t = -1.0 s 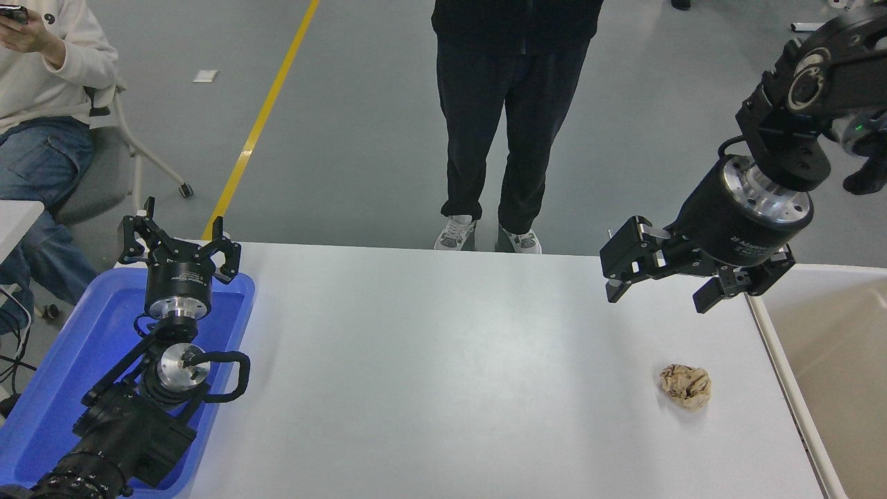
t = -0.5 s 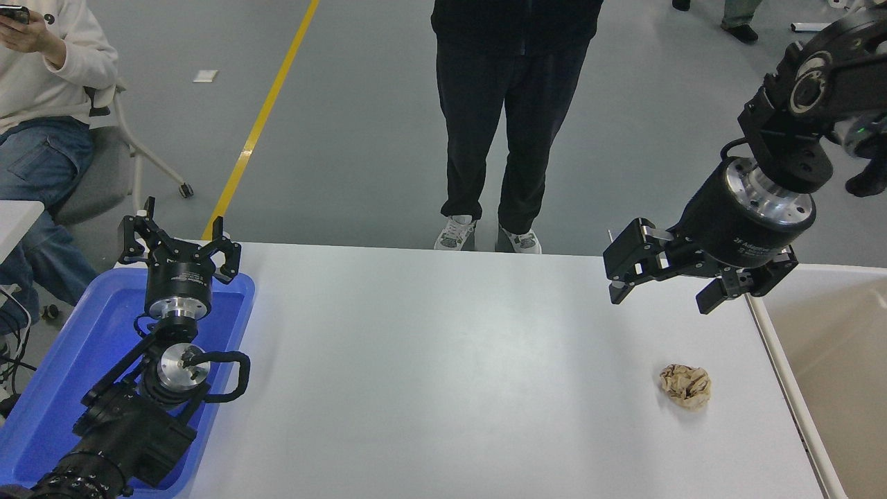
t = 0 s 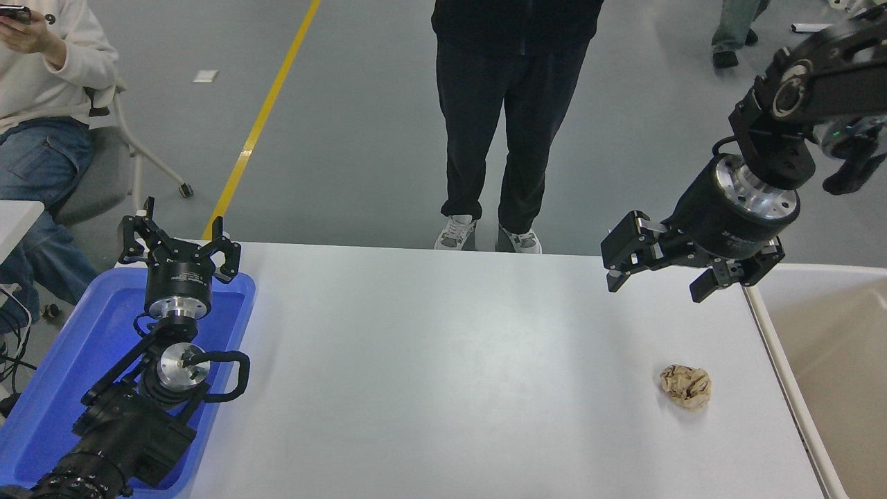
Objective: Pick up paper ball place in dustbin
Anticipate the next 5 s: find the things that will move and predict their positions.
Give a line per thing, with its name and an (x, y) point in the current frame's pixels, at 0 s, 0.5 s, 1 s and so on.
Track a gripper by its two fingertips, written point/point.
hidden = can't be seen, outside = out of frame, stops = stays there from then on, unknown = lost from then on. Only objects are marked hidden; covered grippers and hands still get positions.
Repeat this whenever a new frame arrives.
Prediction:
crumpled brown paper ball: (685, 385) (685, 385) (685, 385) (685, 385) (687, 386) (694, 390) (691, 386) (699, 356) (739, 292) (775, 241) hidden
robot's right gripper: (616, 285)/(693, 295) (632, 292)/(698, 301) (648, 338)/(706, 340) (679, 371)/(737, 371) (683, 386)/(739, 386) (688, 389)/(720, 389) (698, 388)/(698, 388) (706, 357)/(706, 357) (748, 294)/(748, 294) (808, 212)/(808, 212) outside

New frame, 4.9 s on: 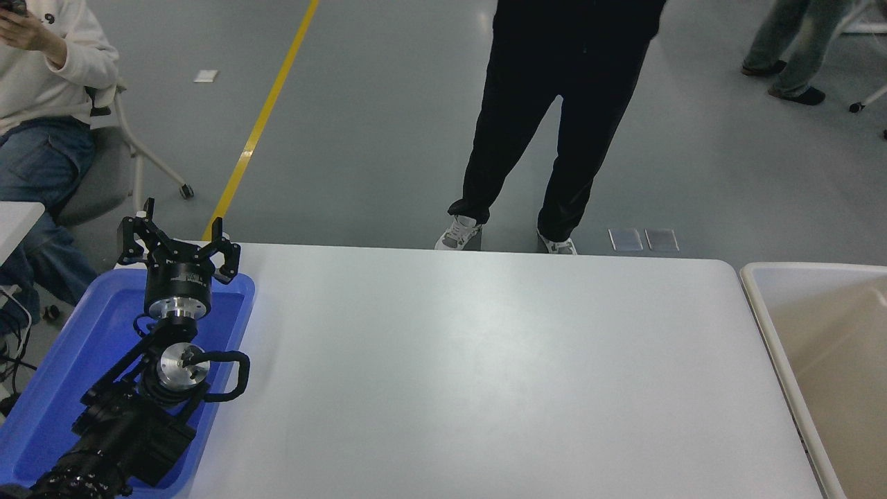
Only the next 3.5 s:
crumpled brown paper ball: hidden hidden hidden (881, 348) (856, 377) hidden hidden hidden
robot's right gripper: outside outside outside outside (867, 362)/(868, 403) (867, 362)/(868, 418) outside outside

